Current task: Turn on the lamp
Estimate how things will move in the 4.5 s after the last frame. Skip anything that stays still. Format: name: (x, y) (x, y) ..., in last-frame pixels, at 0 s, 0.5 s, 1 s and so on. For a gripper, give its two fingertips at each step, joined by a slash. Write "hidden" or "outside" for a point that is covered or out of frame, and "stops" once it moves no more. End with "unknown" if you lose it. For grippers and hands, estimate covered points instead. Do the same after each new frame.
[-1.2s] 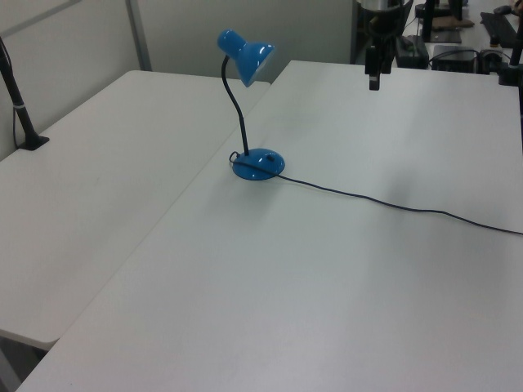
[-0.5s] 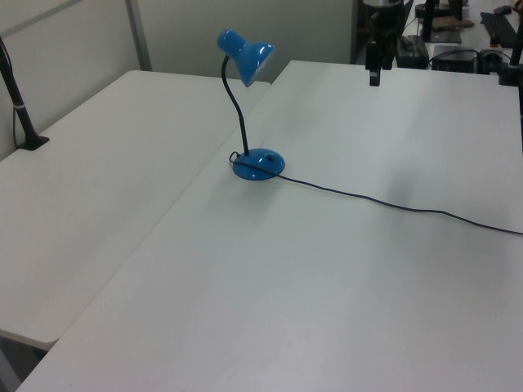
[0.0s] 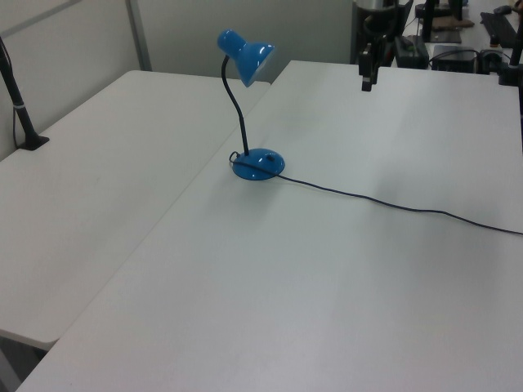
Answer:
gripper: (372, 84)/(366, 91) (335, 106)/(335, 106) (297, 129)/(297, 129) (274, 141)/(274, 141) (267, 147)/(267, 147) (268, 152)/(268, 152) (269, 155)/(269, 155) (271, 145)/(271, 145) (351, 99)/(350, 101) (386, 60)/(374, 71)

